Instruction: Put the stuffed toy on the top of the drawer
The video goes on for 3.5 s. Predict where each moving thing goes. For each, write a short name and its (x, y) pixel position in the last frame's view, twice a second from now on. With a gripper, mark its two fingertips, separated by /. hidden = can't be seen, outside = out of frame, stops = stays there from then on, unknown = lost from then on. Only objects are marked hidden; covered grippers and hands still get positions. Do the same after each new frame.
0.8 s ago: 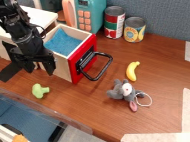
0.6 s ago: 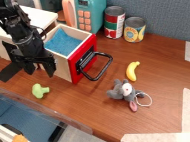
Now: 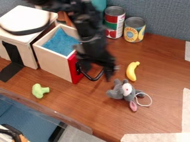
gray stuffed mouse: (125, 93) (124, 93) (120, 91) (115, 89) (86, 53) (50, 15) (22, 11) (16, 20)
black robot gripper: (86, 72)/(108, 81) (119, 82)/(141, 92) (117, 83)/(132, 89) (115, 84)/(123, 87) (84, 46)/(92, 49) (46, 7)/(55, 9) (19, 4)/(28, 6) (11, 13)/(22, 14)

